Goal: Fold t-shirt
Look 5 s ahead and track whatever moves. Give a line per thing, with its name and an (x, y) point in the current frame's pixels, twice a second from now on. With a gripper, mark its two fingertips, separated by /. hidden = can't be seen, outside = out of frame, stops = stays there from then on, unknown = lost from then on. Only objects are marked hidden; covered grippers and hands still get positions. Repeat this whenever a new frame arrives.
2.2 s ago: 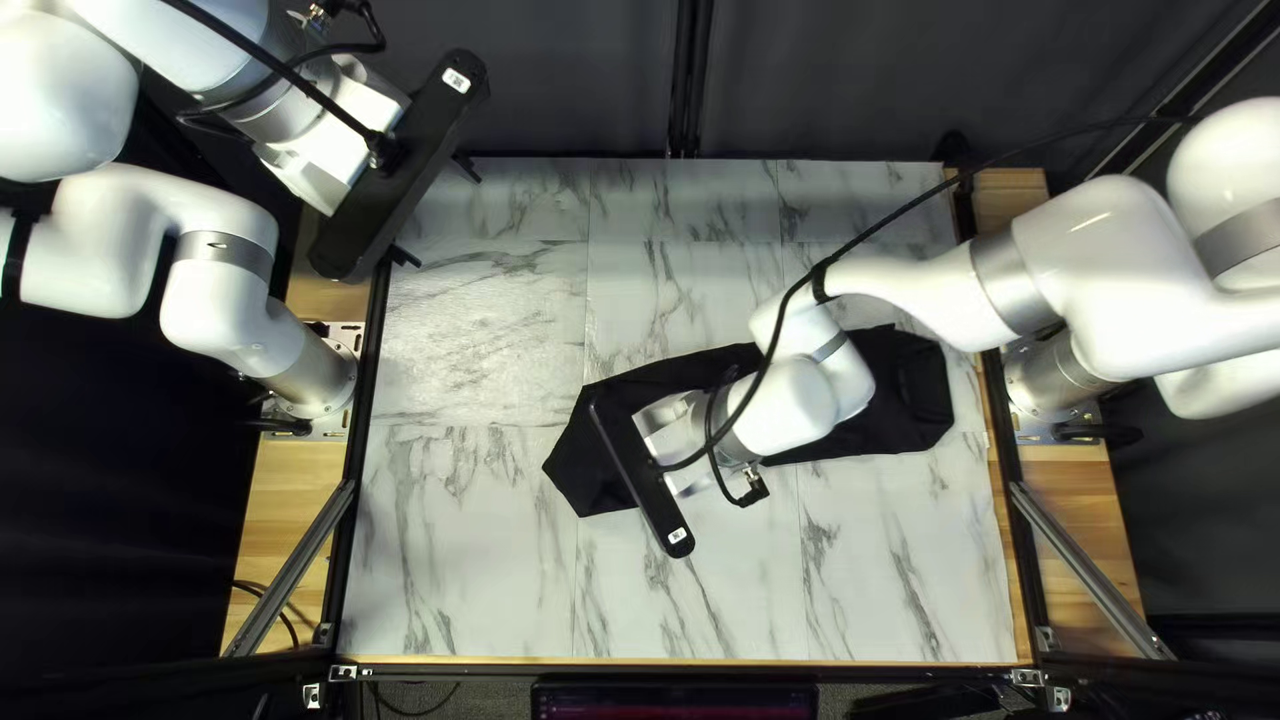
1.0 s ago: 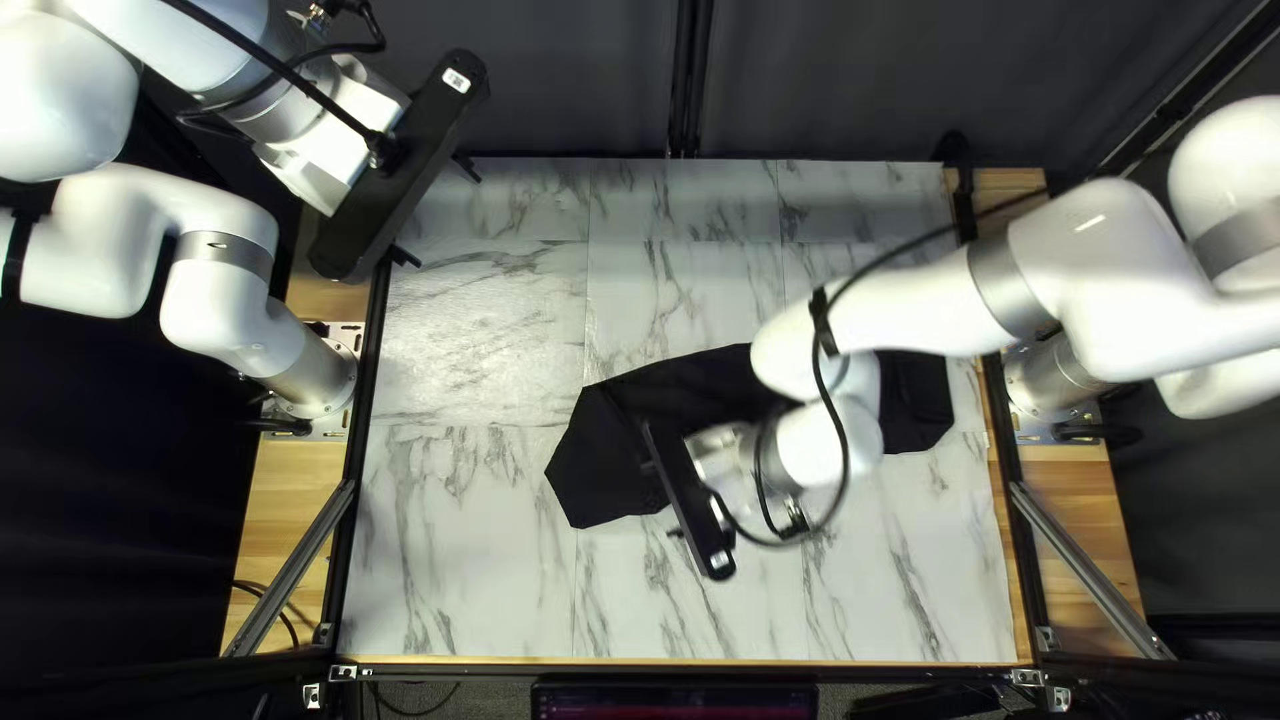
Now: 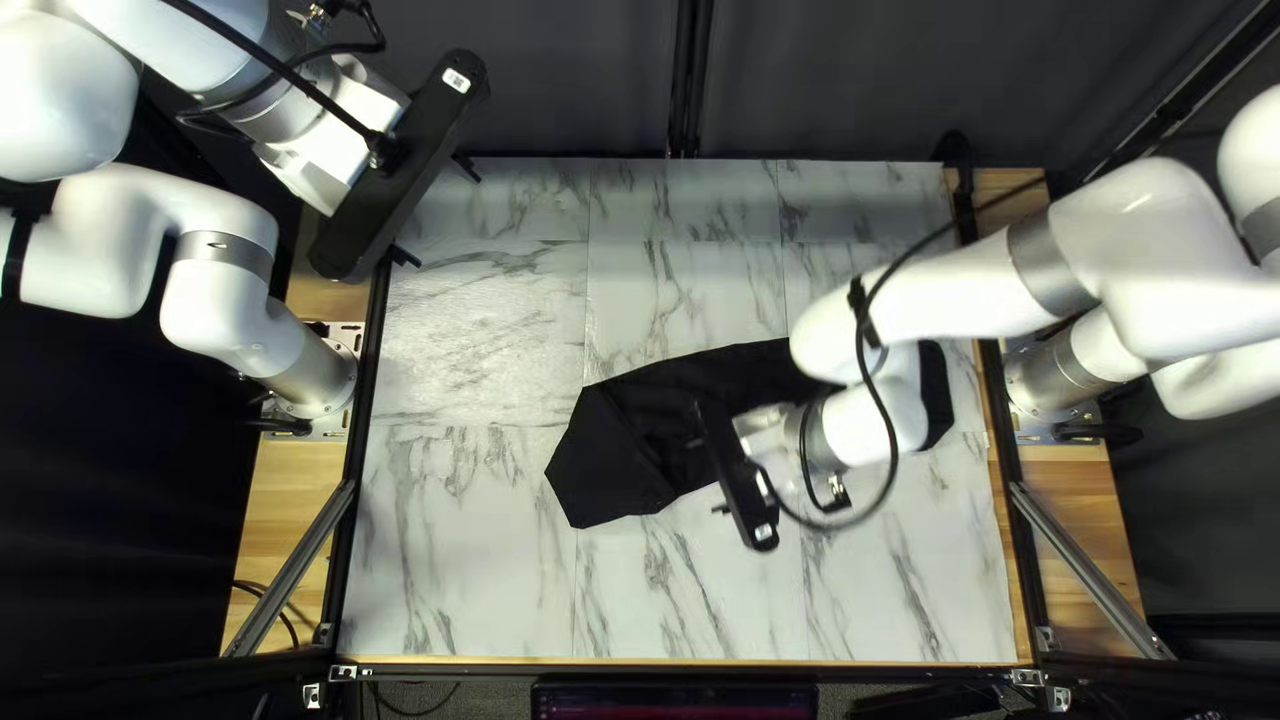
right gripper: (686, 444)/(712, 510) (654, 373)/(679, 433) (618, 341)/(646, 400) (600, 329)/(628, 384) (611, 347)/(639, 403) (623, 364)/(651, 422) (633, 376)/(660, 436) (627, 371)/(655, 428) (615, 374)/(640, 425) (604, 377)/(627, 423) (600, 388)/(621, 428)

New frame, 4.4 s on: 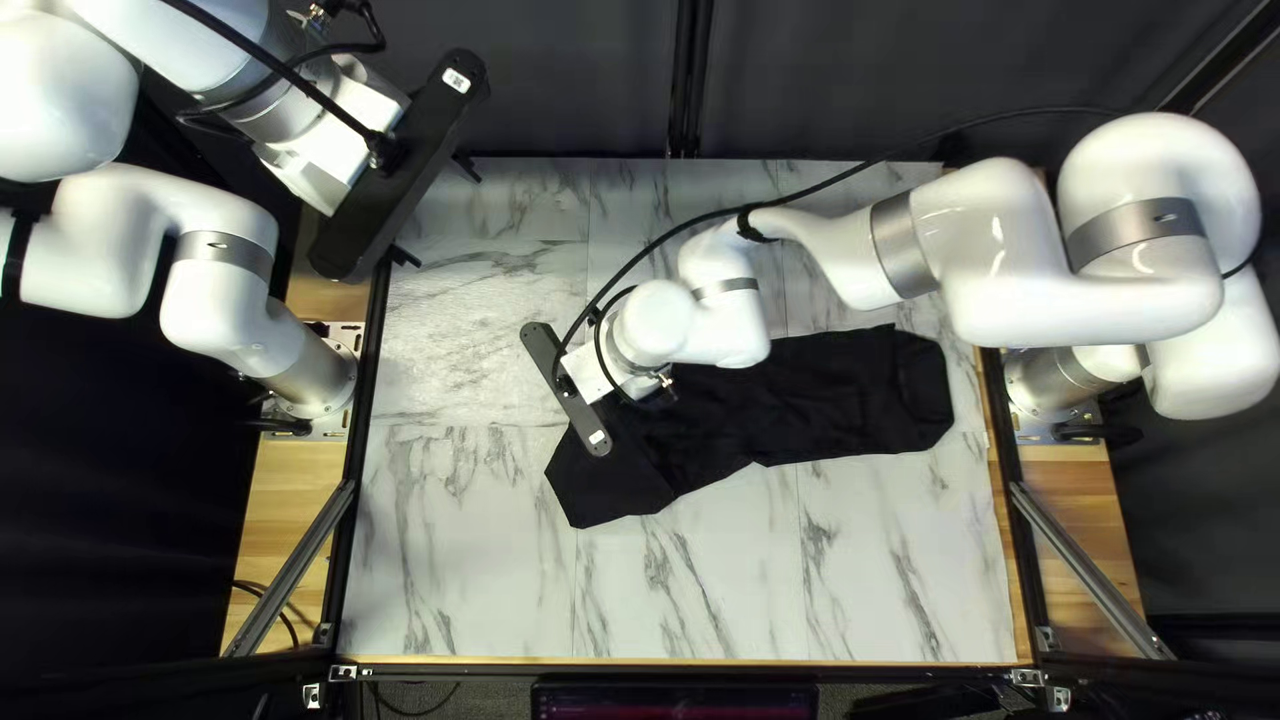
right gripper: (604, 376)/(628, 422) (600, 387)/(622, 427) (596, 398)/(616, 432) (604, 420)/(610, 429) (588, 442)/(594, 451) (582, 452)/(595, 473) (618, 430)/(644, 472) (607, 409)/(632, 452) (584, 405)/(607, 444) (560, 427)/(580, 460) (536, 450)/(553, 476)

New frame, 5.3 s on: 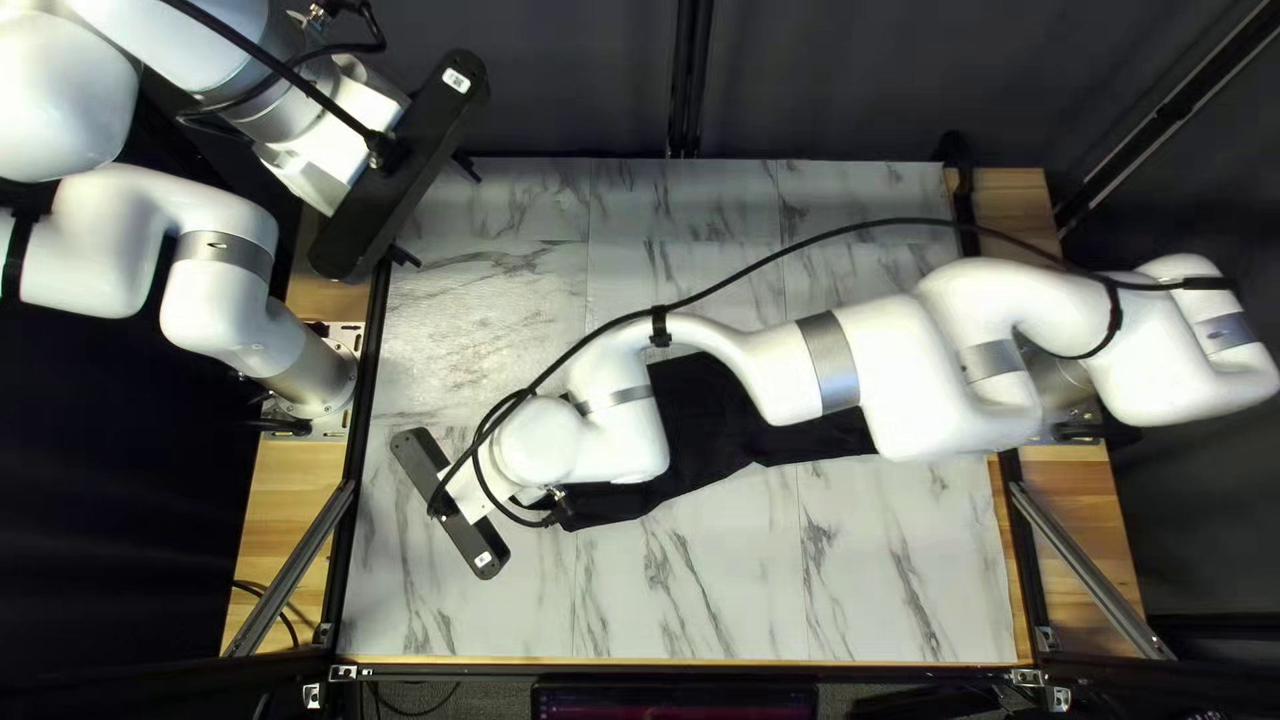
left gripper: (480, 182)/(420, 266) (480, 182)/(420, 266) (480, 182)/(420, 266) (480, 182)/(420, 266) (480, 182)/(420, 266) (480, 182)/(420, 266) (480, 182)/(420, 266) (480, 182)/(420, 266) (480, 182)/(420, 266) (480, 182)/(420, 266) (531, 214)/(475, 295)
right gripper: (520, 464)/(536, 486) (563, 464)/(592, 510) (627, 477)/(654, 525) (629, 483)/(649, 517) (622, 502)/(626, 510) (589, 533)/(594, 543) (581, 532)/(602, 564) (665, 444)/(699, 508) (810, 324)/(843, 412) (902, 278)/(929, 377) (906, 276)/(932, 376)

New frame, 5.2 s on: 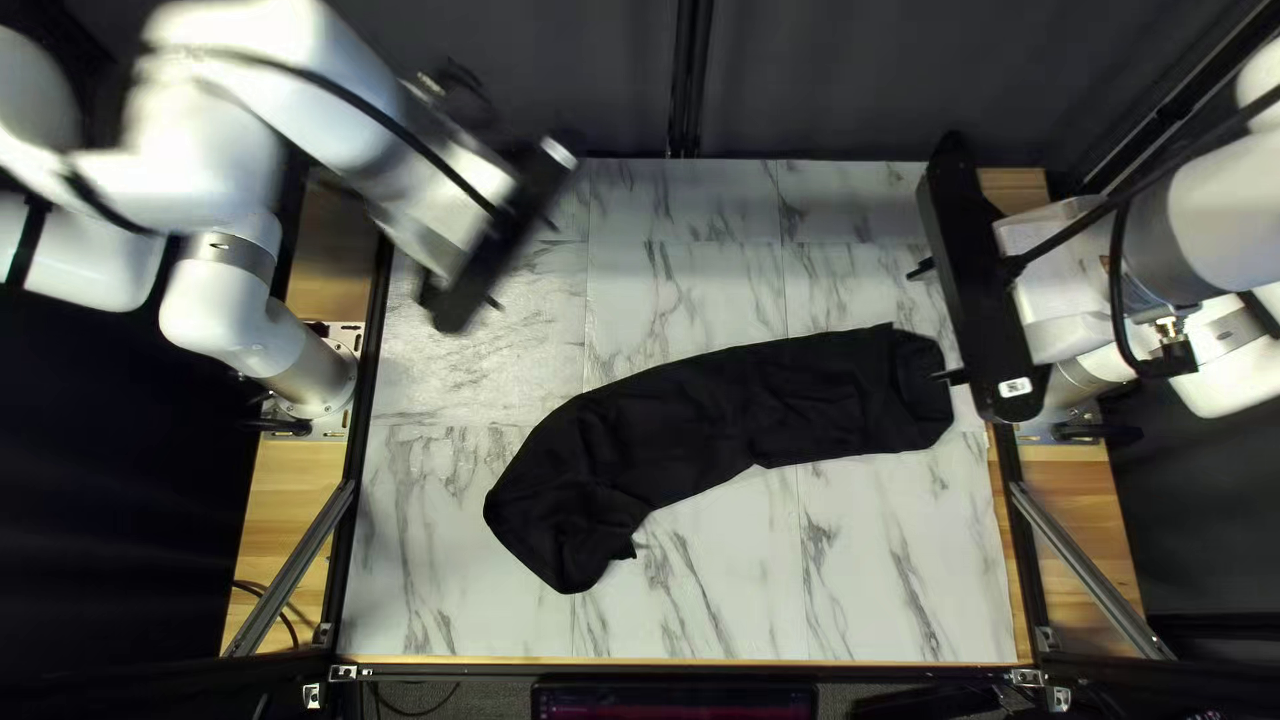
left gripper: (556, 230)/(502, 310) (638, 404)/(594, 467) (634, 442)/(592, 496) (614, 460)/(571, 505) (605, 458)/(565, 500) (601, 461)/(561, 503) (599, 463)/(559, 505) (602, 460)/(563, 502) (601, 461)/(566, 500) (599, 466)/(564, 505) (604, 474)/(566, 514)

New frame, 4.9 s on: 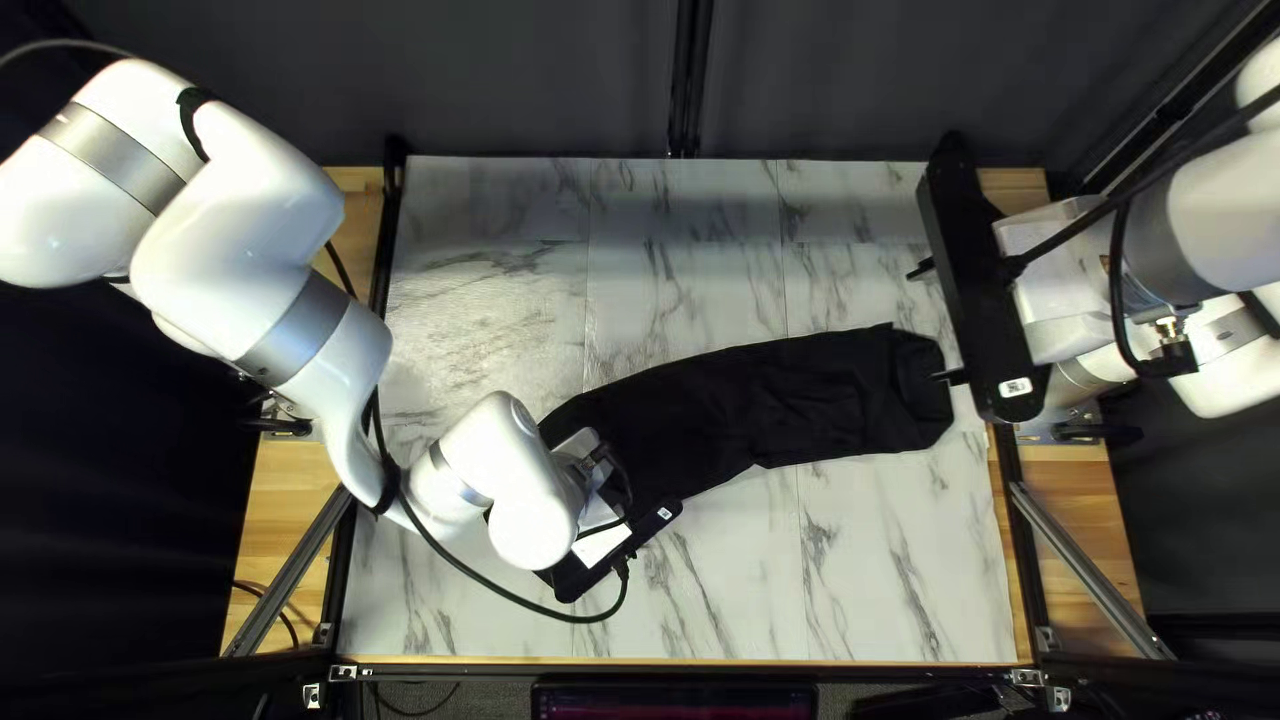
black t-shirt: (706, 434) (706, 434) (706, 434) (705, 434) (703, 434) (698, 434) (694, 433) (684, 429) stops
left gripper: (604, 476)/(566, 516) (602, 466)/(566, 504) (592, 476)/(578, 491) (575, 479)/(569, 485) (546, 472)/(541, 478) (502, 429)/(498, 437) (497, 406)/(492, 418) (494, 394)/(482, 430) (503, 404)/(484, 460) (537, 441)/(513, 498) (609, 466)/(575, 519)

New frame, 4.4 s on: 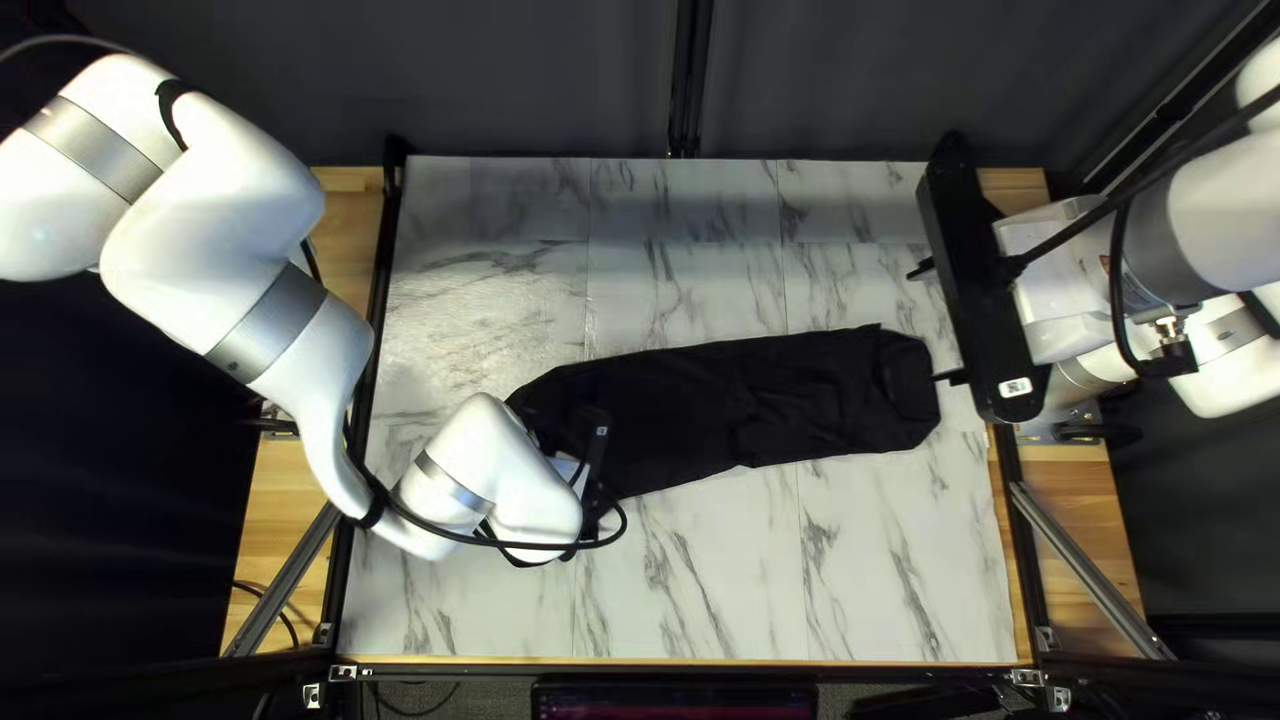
left gripper: (528, 438)/(506, 496) (601, 463)/(567, 516) (655, 474)/(612, 524) (643, 473)/(605, 515) (627, 483)/(603, 508) (601, 513)/(595, 519) (576, 551)/(570, 557) (566, 570)/(560, 576) (561, 577)/(555, 583) (556, 584)/(544, 597) (554, 585)/(530, 613)

